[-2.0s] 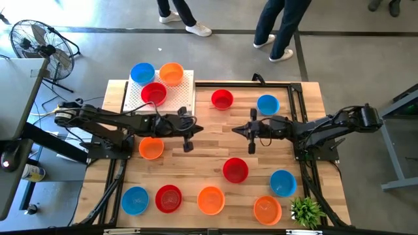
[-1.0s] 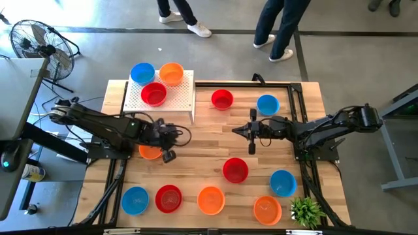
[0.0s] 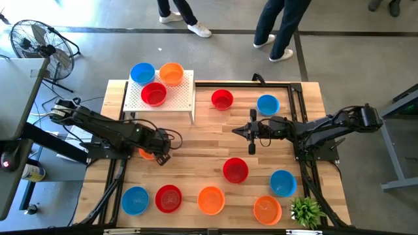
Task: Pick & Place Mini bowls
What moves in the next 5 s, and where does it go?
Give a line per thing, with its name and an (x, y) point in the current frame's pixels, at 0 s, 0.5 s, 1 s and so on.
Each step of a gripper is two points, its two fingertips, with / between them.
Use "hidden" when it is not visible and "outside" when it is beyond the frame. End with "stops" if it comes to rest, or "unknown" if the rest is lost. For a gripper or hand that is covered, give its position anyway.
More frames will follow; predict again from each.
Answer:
orange mini bowl: (150, 148) hidden hidden (178, 148) (179, 149) (179, 149) (179, 149) (179, 149) (178, 151) (177, 137) (176, 112)
robot's left gripper: (159, 147)/(163, 153) (160, 149)/(164, 153) (171, 154)/(171, 155) (183, 156)/(183, 156) (183, 152)/(186, 156) (169, 145)/(172, 148) (164, 140)/(170, 145) (168, 141)/(171, 144) (170, 142)/(170, 143) (178, 142)/(178, 142) (181, 126)/(181, 126)

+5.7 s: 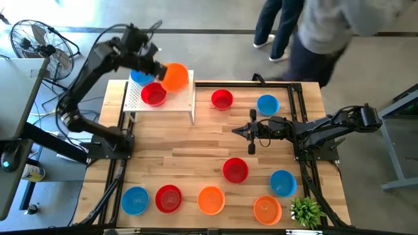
orange mini bowl: (174, 77) (171, 71) (169, 67) (170, 70) stops
robot's left gripper: (165, 70)/(165, 70) (159, 60)/(159, 60) (159, 61)/(159, 61) (161, 64)/(161, 64) (159, 64)/(162, 65) (157, 59)/(159, 60) (178, 81)/(178, 81) (191, 113)/(191, 113) (189, 122)/(189, 122) (189, 123)/(189, 123) (189, 126)/(189, 126)
robot's right gripper: (232, 131)/(232, 131) (232, 131)/(232, 131) (232, 131)/(232, 131) (232, 131)/(232, 131) (232, 131)/(232, 131) (232, 131)/(232, 131) (232, 131)/(232, 131) (233, 127)/(233, 127) (248, 128)/(249, 126) (254, 146)/(258, 139) (248, 168)/(254, 162)

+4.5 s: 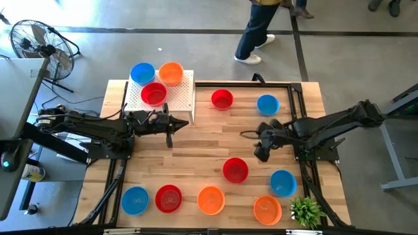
red mini bowl: (235, 170) (235, 170) (236, 171) (232, 165) (224, 153) (216, 146) (209, 146) (205, 146) (200, 145) (194, 141) (187, 137)
robot's left gripper: (189, 123)/(189, 123) (189, 126)/(189, 126) (191, 126)/(191, 126) (191, 126)/(191, 126) (191, 134)/(191, 134) (190, 145)/(190, 145) (194, 149)/(192, 155) (196, 147)/(194, 153) (194, 149)/(191, 154) (188, 153)/(188, 154) (184, 150)/(184, 150)
robot's right gripper: (254, 146)/(258, 139) (248, 168)/(254, 162) (245, 171)/(248, 169) (244, 165)/(244, 165) (232, 145)/(232, 145) (224, 136)/(224, 136) (214, 135)/(214, 135) (210, 136)/(210, 136) (205, 138)/(205, 138) (202, 138)/(202, 137) (215, 136)/(215, 132)

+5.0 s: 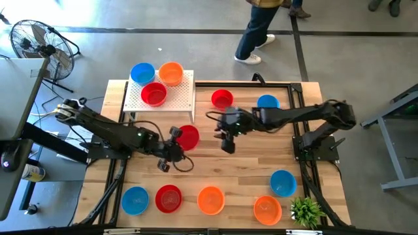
red mini bowl: (187, 137) (175, 110) (158, 96) (154, 93) stops
robot's left gripper: (184, 150)/(184, 150) (174, 124)/(174, 124) (158, 101)/(158, 101) (155, 96)/(155, 96) (156, 97)/(156, 98) (155, 96)/(157, 101) (169, 99)/(169, 99) (193, 118)/(193, 118) (191, 123)/(191, 123) stops
robot's right gripper: (215, 136)/(215, 132) (225, 141)/(225, 141) (225, 141)/(225, 141) (224, 141)/(224, 141) (224, 141)/(224, 141) (224, 141)/(224, 141) (224, 139)/(224, 139) (224, 137)/(224, 137) (254, 156)/(254, 152) (285, 176)/(284, 170) (281, 177)/(281, 173)

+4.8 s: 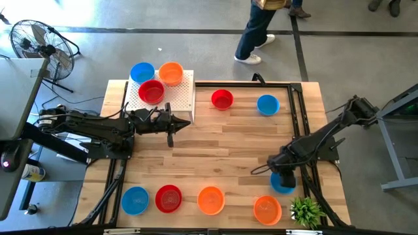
blue mini bowl: (283, 181) (283, 180) (283, 180) (254, 168) (225, 156) (214, 147) (208, 144) stops
robot's left gripper: (191, 123)/(191, 123) (191, 123)/(191, 123) (191, 123)/(191, 123) (191, 123)/(191, 123) (191, 123)/(191, 123) (191, 123)/(191, 123) (191, 123)/(191, 123) (191, 124)/(191, 124) (191, 126)/(191, 126) (196, 142)/(196, 142) (202, 152)/(201, 158)
robot's right gripper: (283, 178)/(283, 173) (279, 170)/(279, 166) (279, 171)/(279, 167) (266, 166)/(266, 166) (230, 146)/(230, 146) (216, 136)/(216, 136) (214, 138)/(215, 138) (211, 132)/(212, 129) (215, 134)/(215, 134) (231, 129)/(231, 129) (235, 130)/(235, 130)

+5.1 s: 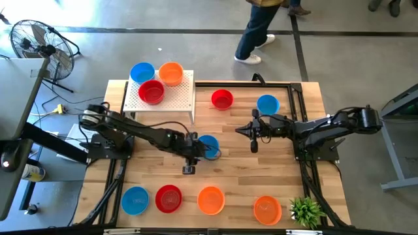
blue mini bowl: (206, 147) (206, 147) (202, 144) (201, 144) (203, 134) (192, 99) (166, 71) (156, 71) (146, 72) (141, 72) (141, 72)
robot's left gripper: (201, 154)/(201, 160) (201, 154)/(201, 159) (201, 155)/(201, 156) (200, 155)/(200, 158) (206, 152)/(206, 152) (195, 106)/(195, 107) (166, 71)/(166, 71) (154, 70)/(154, 70) (151, 73)/(151, 73) stops

